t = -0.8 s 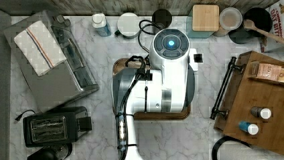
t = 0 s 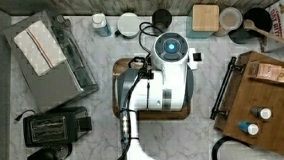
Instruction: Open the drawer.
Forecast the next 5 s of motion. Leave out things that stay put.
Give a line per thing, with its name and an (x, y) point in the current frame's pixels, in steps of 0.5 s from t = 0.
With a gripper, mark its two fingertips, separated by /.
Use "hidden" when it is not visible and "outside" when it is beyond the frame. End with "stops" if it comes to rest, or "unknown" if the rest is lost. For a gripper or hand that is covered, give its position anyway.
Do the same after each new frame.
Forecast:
gripper: (172, 77)/(155, 63) (188, 69)/(169, 59) (217, 81)/(199, 72) (231, 89)/(214, 78) (230, 84)/(212, 74) (234, 86)/(216, 78) (232, 85)/(215, 76) (227, 87)/(210, 78) (228, 86)/(211, 78) (224, 88)/(208, 81) (222, 88)/(205, 81)

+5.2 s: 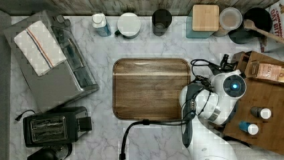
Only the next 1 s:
wooden drawer with black handle: (249, 96) (233, 90) (216, 85)
gripper: (218, 87)/(201, 80) (201, 80)/(184, 74) (183, 75)/(167, 68)

